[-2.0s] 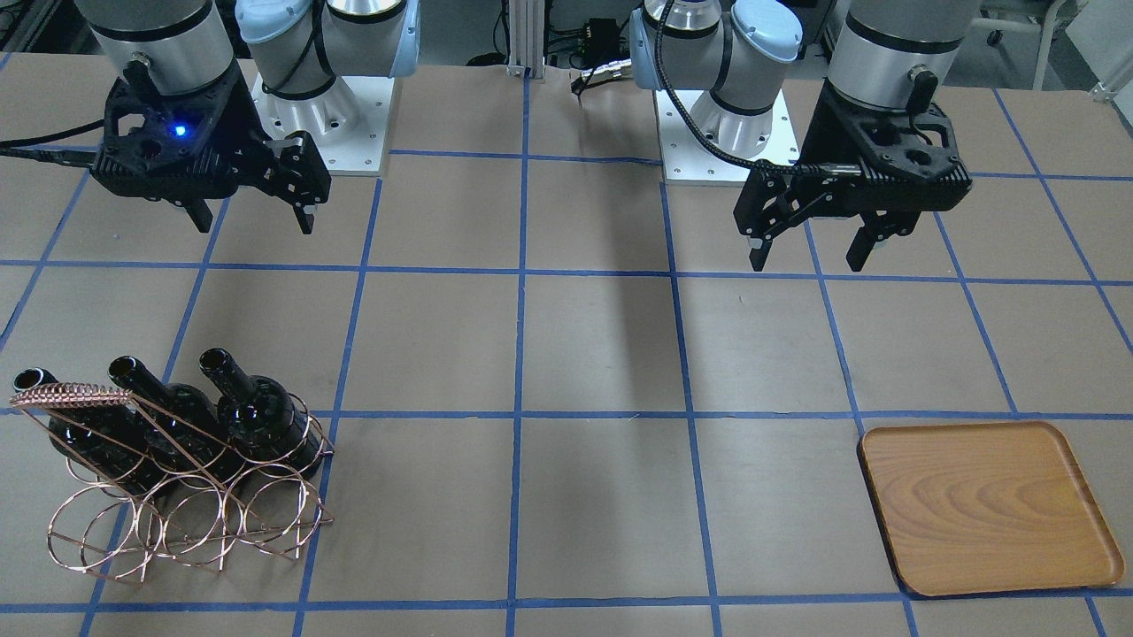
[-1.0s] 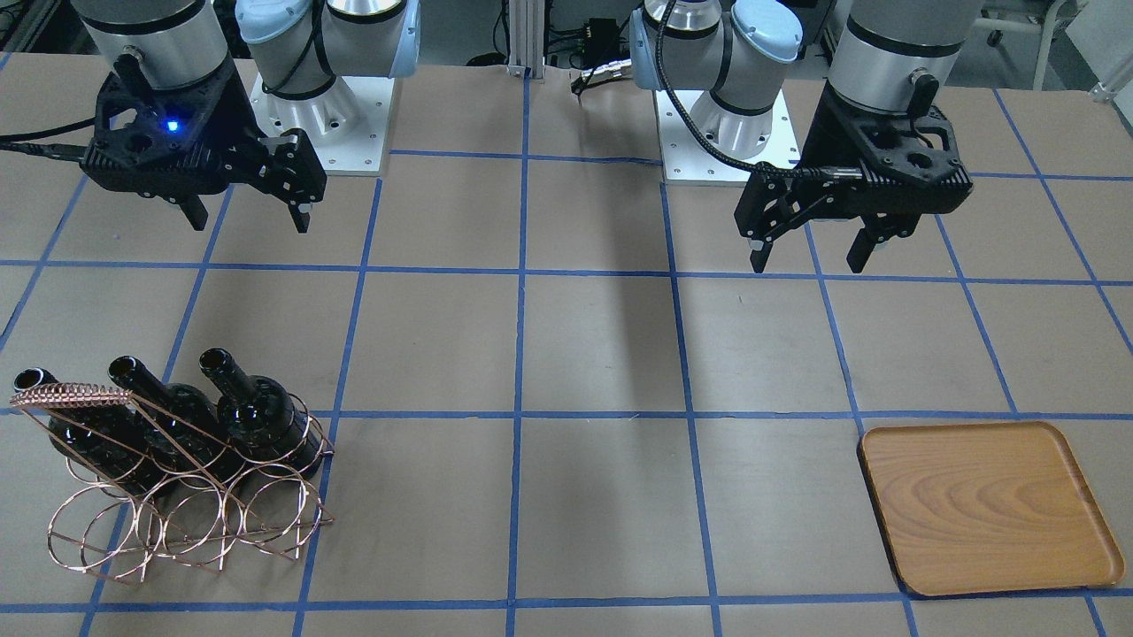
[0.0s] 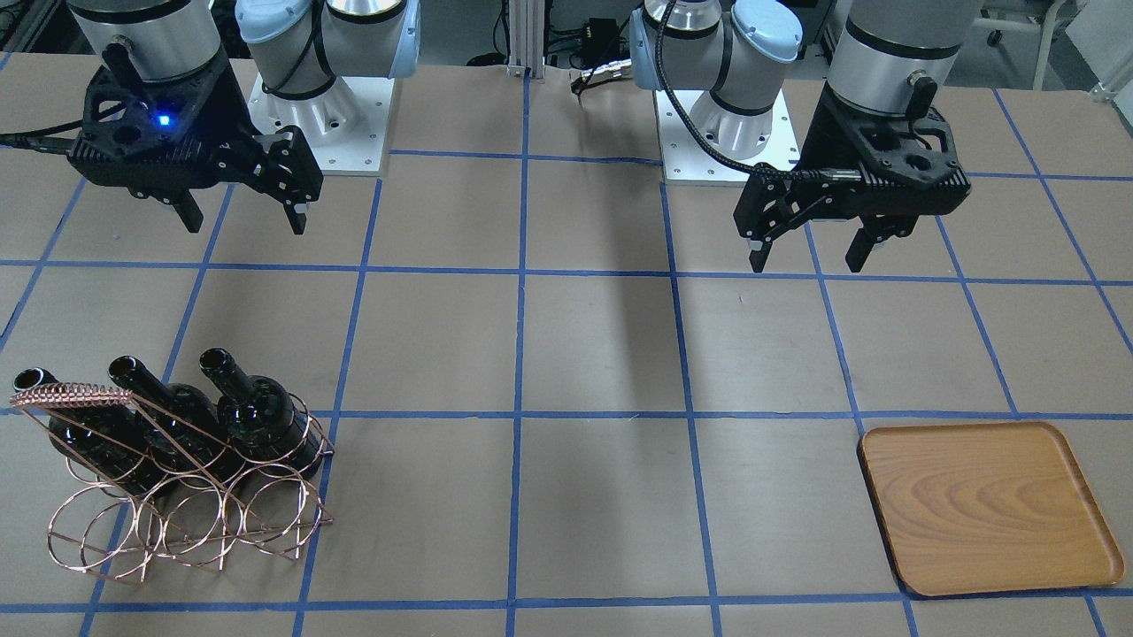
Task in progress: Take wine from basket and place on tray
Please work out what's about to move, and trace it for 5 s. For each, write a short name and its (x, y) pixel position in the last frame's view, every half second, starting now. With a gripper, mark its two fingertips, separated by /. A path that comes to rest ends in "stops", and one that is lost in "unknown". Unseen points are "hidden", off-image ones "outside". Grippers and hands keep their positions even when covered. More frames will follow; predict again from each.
robot's right gripper: (297, 233)/(202, 232) (246, 266)/(143, 276) (171, 312)/(68, 332) (174, 356)/(90, 374) (168, 388)/(94, 404) (174, 389)/(102, 405) (175, 384)/(120, 397) (172, 380)/(127, 390) (166, 384)/(122, 394) (170, 385)/(119, 397) (161, 389)/(129, 396)

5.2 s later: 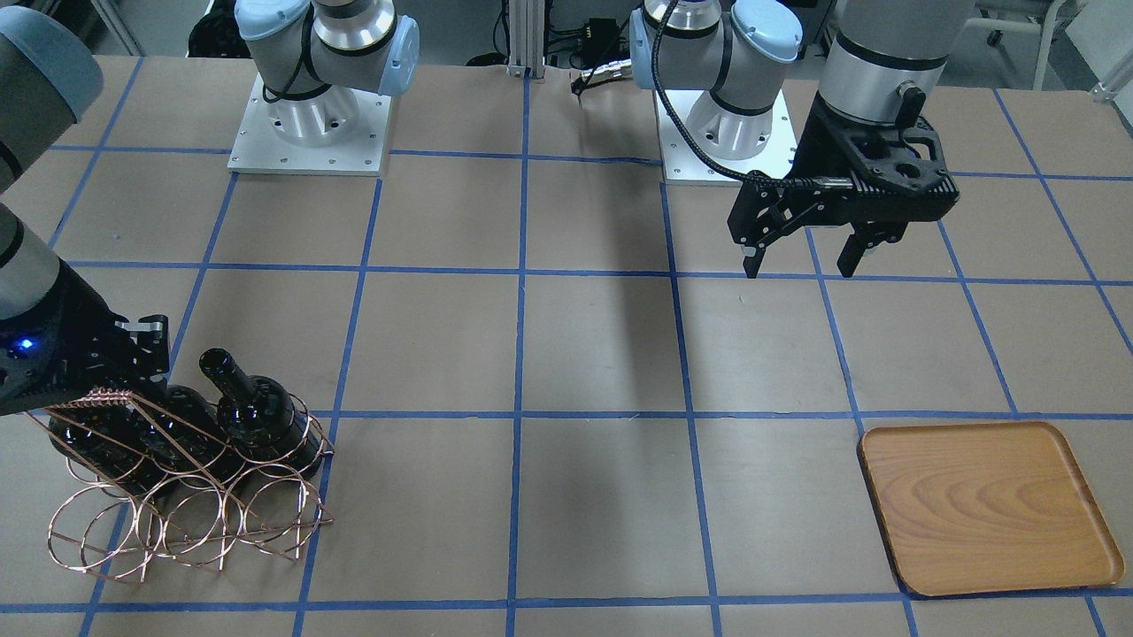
dark wine bottle: (179, 425) (175, 390) (171, 355) (216, 317) (276, 276) (370, 270) (489, 289) (598, 294) (626, 294) (652, 294) (659, 294)
copper wire wine basket: (177, 483) (186, 476) (194, 469) stops
dark wine bottle: (99, 437) (110, 432) (121, 426) stops
robot's left gripper: (839, 271)/(753, 272) (839, 270)/(753, 272) (842, 268)/(756, 270) (848, 266)/(761, 268) (866, 265)/(779, 269) (884, 265)/(798, 271) (925, 268)/(839, 274) (949, 270)/(864, 277) stops
robot's right gripper: (161, 389)/(130, 396) (150, 383)/(118, 390) (140, 312)/(105, 319) (135, 215)/(99, 222) (218, 172)/(183, 177) (405, 210)/(373, 213) (532, 245)/(504, 246) (614, 236)/(588, 237) (660, 226)/(635, 228) (672, 231)/(644, 233) (686, 225)/(624, 229)

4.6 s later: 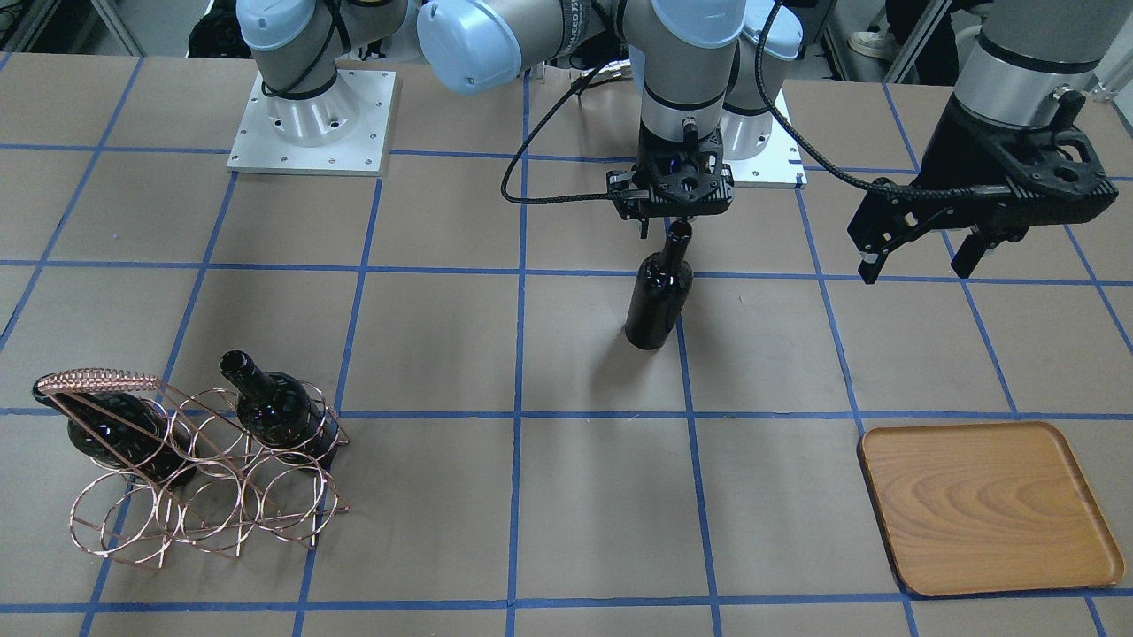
robot's left gripper: (953, 271)/(868, 277) (946, 263)/(861, 268) (868, 251)/(787, 257) (745, 245)/(670, 251) (724, 250)/(654, 256) (715, 253)/(648, 260) (708, 246)/(641, 254) (691, 244)/(638, 250) (683, 245)/(647, 249) (694, 251)/(661, 255) (694, 252)/(670, 255)
robot's right gripper: (675, 232)/(642, 234) (680, 223)/(606, 226) (532, 266)/(443, 266) (340, 321)/(240, 321) (323, 278)/(229, 278) (325, 265)/(232, 265) (322, 261)/(229, 261) (319, 252)/(224, 251) (315, 245)/(220, 243) stops

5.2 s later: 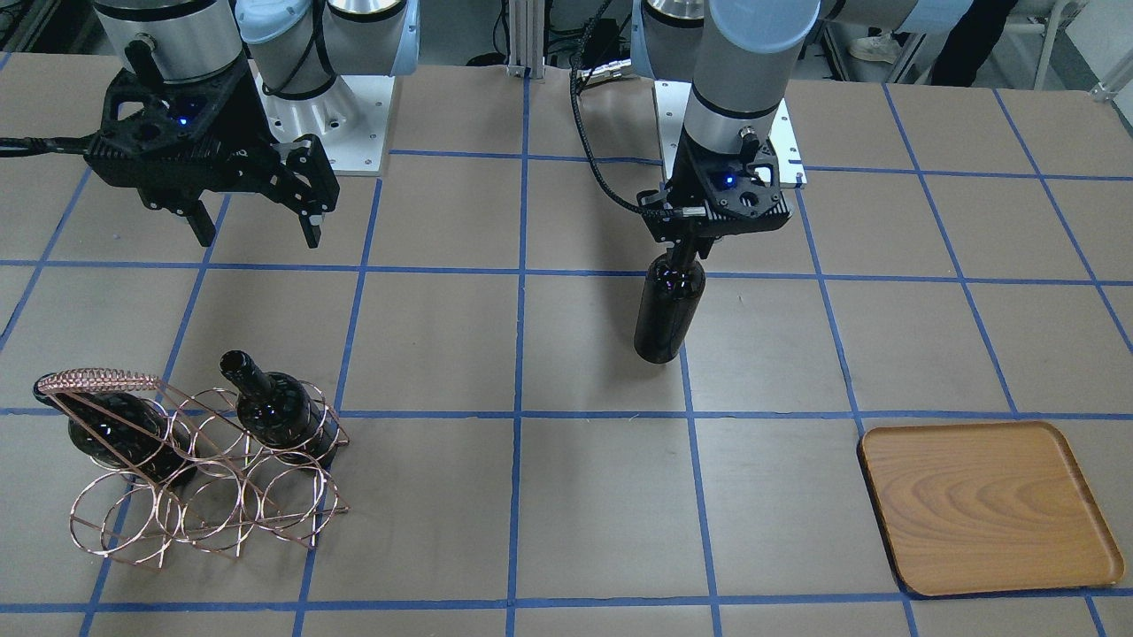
dark wine bottle: (669, 303) (794, 320) (919, 338) (1024, 367) (1044, 443) (1039, 451) (1038, 460) stops
robot's left gripper: (704, 252)/(679, 255) (814, 257)/(784, 259) (1024, 255)/(996, 258) (1114, 323)/(1087, 323) (1129, 403)/(1102, 404) (1118, 419)/(1092, 419) (1116, 421)/(1088, 421) outside/(1091, 372) (1079, 277)/(1001, 279) (883, 217)/(794, 222) (844, 207)/(755, 212)

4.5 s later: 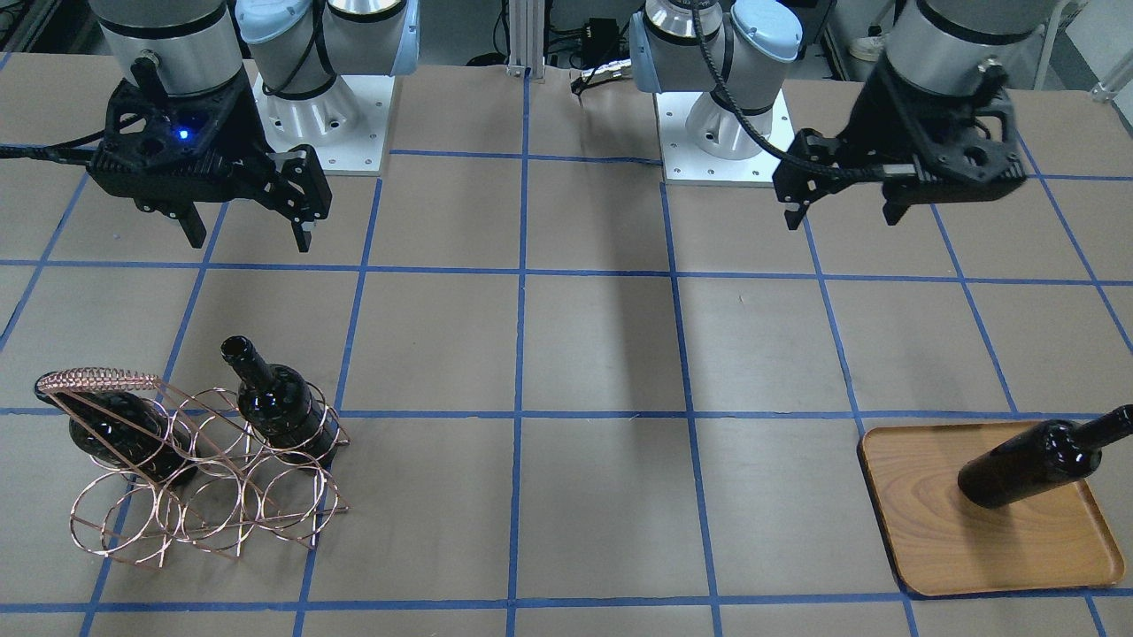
robot's left gripper: (884, 218)/(795, 223) (844, 207)/(755, 212) (847, 209)/(756, 213) (845, 207)/(754, 210) (824, 208)/(734, 206) (822, 208)/(732, 205) (825, 207)/(735, 205) (825, 206)/(735, 204) (819, 206)/(731, 204) (819, 210)/(731, 208) (821, 218)/(732, 216)
robot's right gripper: (303, 250)/(207, 246) (303, 251)/(207, 247) (306, 252)/(210, 248) (313, 249)/(218, 247) (324, 244)/(230, 245) stops

